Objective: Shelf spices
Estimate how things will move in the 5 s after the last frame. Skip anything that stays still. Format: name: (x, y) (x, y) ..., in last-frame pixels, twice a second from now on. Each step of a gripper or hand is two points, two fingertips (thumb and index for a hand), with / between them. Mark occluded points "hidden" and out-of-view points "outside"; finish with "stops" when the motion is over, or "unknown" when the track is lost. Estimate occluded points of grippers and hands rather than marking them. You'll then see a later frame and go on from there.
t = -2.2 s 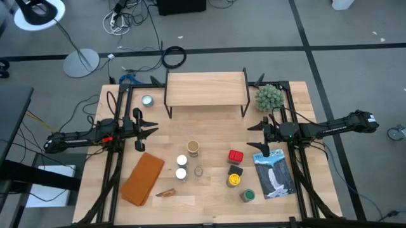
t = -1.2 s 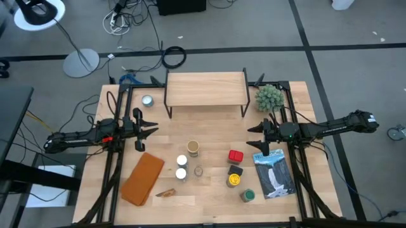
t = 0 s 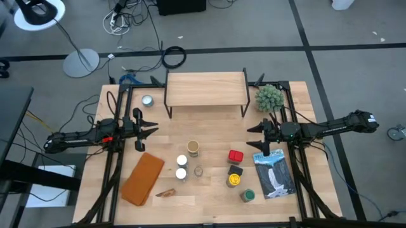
red-lidded spice container: (235, 157) (235, 157) (235, 157) (235, 157) (235, 157) (235, 157) (233, 157) (232, 157) (231, 156) (232, 151) (232, 137)
robot's right gripper: (246, 143)/(247, 131) (246, 147)/(247, 134) (246, 149)/(246, 134) (247, 142)/(251, 130) (247, 147)/(250, 134) (247, 160)/(247, 147) (239, 162)/(240, 148) (231, 165)/(234, 151) (229, 162)/(233, 149) (230, 157)/(232, 148) (235, 144)/(236, 135)

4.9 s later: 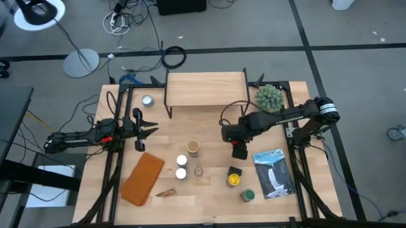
red-lidded spice container: (233, 140) (231, 116) (232, 91) (234, 81) (234, 78) stops
human hand: outside outside outside outside (277, 223)/(270, 206) (278, 224)/(271, 209) (279, 224)/(272, 209) (279, 224)/(272, 206) (279, 227)/(276, 220) outside outside
robot's right gripper: (236, 147)/(238, 137) (229, 117)/(229, 106) (233, 92)/(234, 82) (233, 87)/(233, 78) (233, 82)/(234, 73) (233, 81)/(235, 72) (233, 82)/(234, 72) (235, 82)/(237, 68) (236, 80)/(239, 65) (235, 89)/(239, 75) (228, 110)/(230, 97)

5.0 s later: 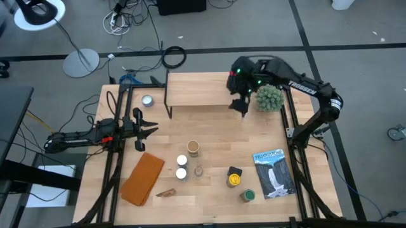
black spice tin: (235, 172) (235, 172) (235, 172) (235, 172) (235, 172) (230, 168) (228, 166) stops
robot's right gripper: (228, 110)/(230, 97) (236, 125)/(240, 113) (251, 145)/(254, 132) (248, 160)/(250, 147) (243, 171)/(244, 158) (237, 173)/(238, 159) (232, 160)/(235, 146) (228, 155)/(230, 140) (225, 163)/(225, 148) (225, 167)/(225, 153) (224, 166)/(225, 155)

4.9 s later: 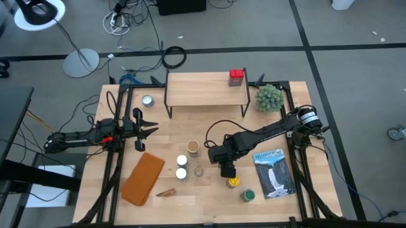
black spice tin: (225, 164) (225, 164) (225, 164) hidden hidden (233, 90) (235, 86) (237, 85) (238, 87) (237, 89) (237, 90)
robot's right gripper: (224, 166)/(225, 154) (224, 167)/(225, 156) (224, 164)/(224, 157) (229, 156)/(229, 150) (227, 128)/(227, 122) (232, 98)/(232, 92) (236, 83)/(237, 78) (237, 87)/(238, 82) (237, 88)/(238, 82) (237, 91)/(237, 86) (237, 92)/(237, 85)

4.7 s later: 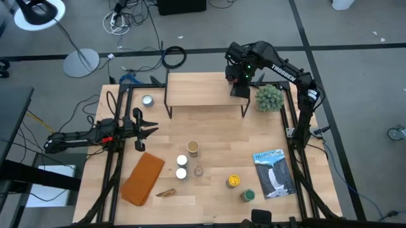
robot's left gripper: (158, 124)/(158, 128) (158, 124)/(158, 128) (158, 124)/(158, 128) (158, 124)/(158, 128) (158, 124)/(158, 128) (158, 124)/(158, 128) (158, 124)/(158, 128) (158, 124)/(158, 128) (157, 123)/(157, 127) (154, 123)/(154, 127) (169, 129)/(168, 133)
robot's right gripper: (237, 91)/(237, 85) (237, 92)/(238, 85) (237, 93)/(238, 84) (243, 88)/(245, 78) (239, 101)/(240, 93) (233, 128)/(234, 118) (213, 134)/(215, 124) (209, 141)/(210, 131) (209, 136)/(211, 126) (212, 132)/(216, 124) (236, 138)/(241, 130)

